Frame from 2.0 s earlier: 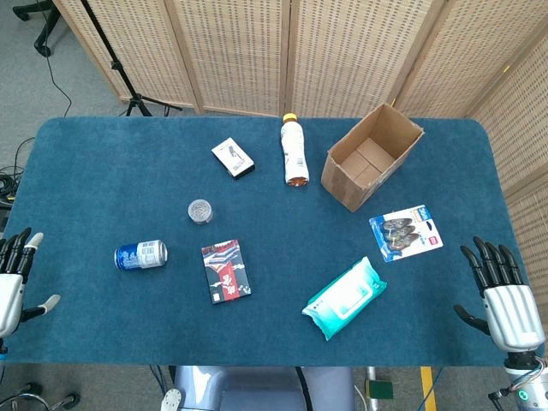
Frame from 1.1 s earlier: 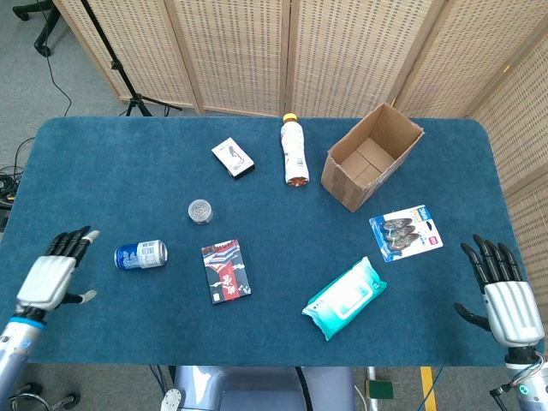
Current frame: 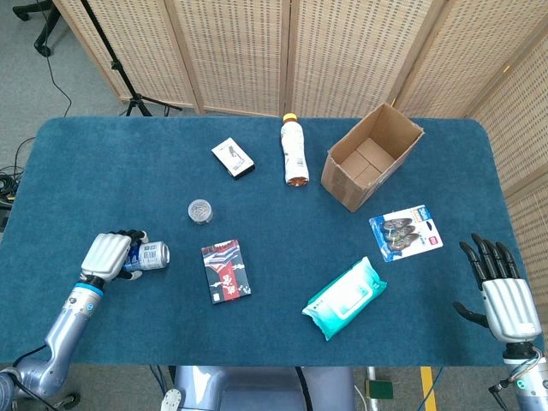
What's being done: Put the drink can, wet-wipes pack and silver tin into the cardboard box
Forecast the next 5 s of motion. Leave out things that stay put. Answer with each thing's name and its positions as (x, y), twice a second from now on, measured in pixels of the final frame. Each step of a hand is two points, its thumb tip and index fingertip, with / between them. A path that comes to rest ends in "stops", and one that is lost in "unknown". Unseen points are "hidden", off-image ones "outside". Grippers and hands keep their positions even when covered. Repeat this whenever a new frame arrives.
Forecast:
blue drink can: (144, 256) (181, 236) (252, 239) (297, 251) (297, 254) (297, 254) (297, 254) (297, 254) (297, 254) (299, 253) (306, 248)
left robot hand: (140, 273)/(146, 239) (173, 255)/(181, 216) (241, 255)/(260, 219) (287, 264)/(309, 233) (263, 255)/(289, 204) (154, 223)/(156, 158) (82, 249)/(60, 183) (64, 257)/(34, 192) (63, 255)/(33, 190) (64, 254)/(35, 189) (66, 255)/(38, 190)
right robot hand: (455, 303)/(462, 243) (456, 303)/(463, 242) (462, 300)/(473, 239) (469, 296)/(483, 235) (462, 297)/(472, 235) (440, 293)/(441, 231) (354, 296)/(334, 238) (289, 289)/(258, 237) (269, 263)/(243, 216) (285, 255)/(270, 212) (293, 256)/(283, 214)

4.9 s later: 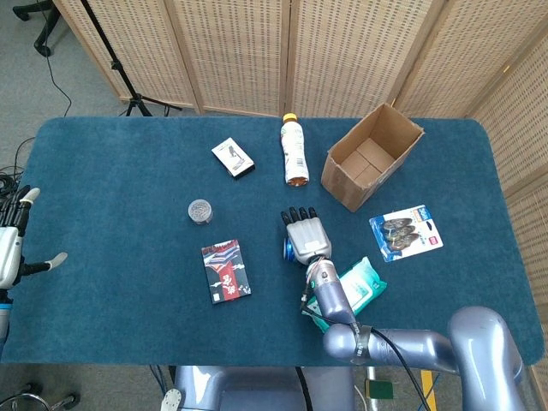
blue drink can: (307, 249) (302, 241) (309, 199) (344, 126) (385, 120) (388, 137) (378, 147) hidden (378, 152) stops
left robot hand: (66, 254)/(38, 190) (68, 255)/(41, 191) (69, 256)/(43, 191) (70, 256)/(45, 192) (75, 258)/(52, 195) (77, 259)/(56, 196) (78, 259)/(57, 196) (78, 259)/(57, 196) (80, 261)/(59, 197) (83, 264)/(65, 199) (83, 265)/(65, 200)
right robot hand: (294, 257)/(283, 214) (293, 253)/(280, 214) (301, 216)/(287, 176) (333, 150)/(317, 103) (371, 143)/(348, 111) (375, 157)/(351, 129) (366, 161)/(348, 123) (360, 165)/(338, 119) (349, 212)/(313, 179) (377, 292)/(349, 270) (360, 307)/(335, 286)

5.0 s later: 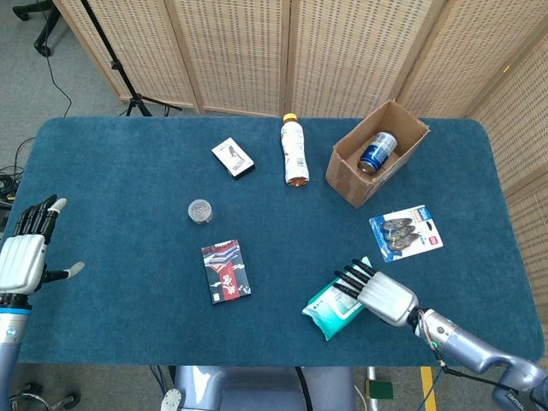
teal wet-wipes pack: (344, 298) (344, 298) (340, 296) (345, 202) (376, 115) (401, 97) (394, 120) (379, 133) (370, 140) stops
left robot hand: (83, 265)/(65, 200) (83, 264)/(65, 200) (82, 263)/(64, 200) (82, 263)/(64, 199) (82, 263)/(64, 199) (82, 263)/(64, 200) (84, 265)/(68, 202) (84, 264)/(67, 202) (87, 265)/(73, 202) (105, 263)/(101, 201) (152, 250)/(161, 191)
right robot hand: (360, 307)/(335, 286) (346, 311)/(319, 289) (344, 310)/(317, 291) (348, 225)/(320, 201) (368, 145)/(342, 116) (381, 127)/(363, 107) (376, 145)/(358, 127) (376, 149)/(355, 118) (383, 166)/(357, 127) (421, 225)/(402, 172) (438, 266)/(435, 209)

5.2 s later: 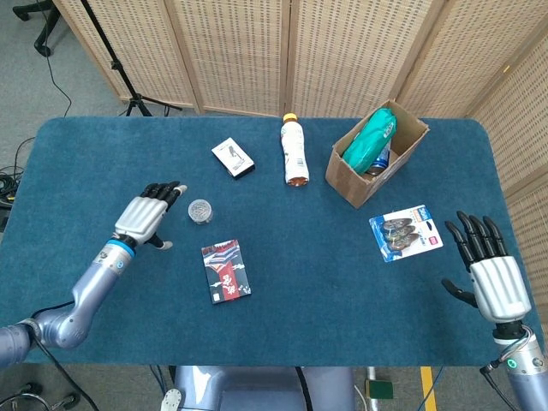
round silver tin: (200, 212) (200, 212) (200, 212) (197, 213) (208, 215) (272, 248) (301, 281) (304, 294) stops
left robot hand: (171, 244)/(186, 187) (189, 241)/(201, 188) (210, 232)/(217, 191) (208, 225)/(207, 204) (219, 227)/(219, 206) (277, 264)/(287, 242) (300, 299)/(317, 278) (294, 299)/(327, 263) (223, 262)/(247, 207) (111, 247)/(102, 183) (63, 259)/(36, 195)
right robot hand: (444, 281)/(447, 223) (442, 281)/(446, 222) (444, 277)/(449, 218) (444, 277)/(450, 217) (443, 278)/(450, 217) (447, 277)/(456, 215) (451, 276)/(461, 214) (451, 277)/(462, 215) (439, 284)/(440, 224) (398, 304)/(375, 253) (343, 315)/(307, 281)

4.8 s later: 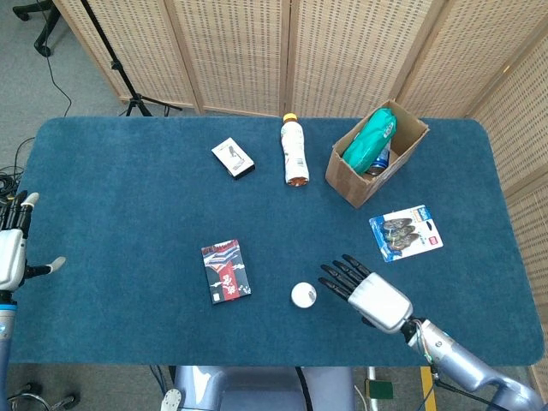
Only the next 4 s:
round silver tin: (303, 295) (303, 295) (303, 295) (301, 292) (295, 246) (333, 148) (359, 135) (353, 158) (349, 158)
left robot hand: (64, 259)/(37, 195) (62, 259)/(35, 193) (63, 257)/(36, 193) (63, 257)/(36, 193) (66, 258)/(42, 193) (72, 261)/(50, 196) (73, 262)/(55, 198) (74, 262)/(56, 199) (72, 266)/(53, 202)
right robot hand: (363, 320)/(320, 279) (313, 307)/(288, 284) (304, 306)/(282, 286) (302, 304)/(285, 284) (302, 260)/(282, 235) (337, 165)/(325, 132) (361, 152)/(353, 116) (363, 154)/(351, 92) (377, 176)/(366, 109)

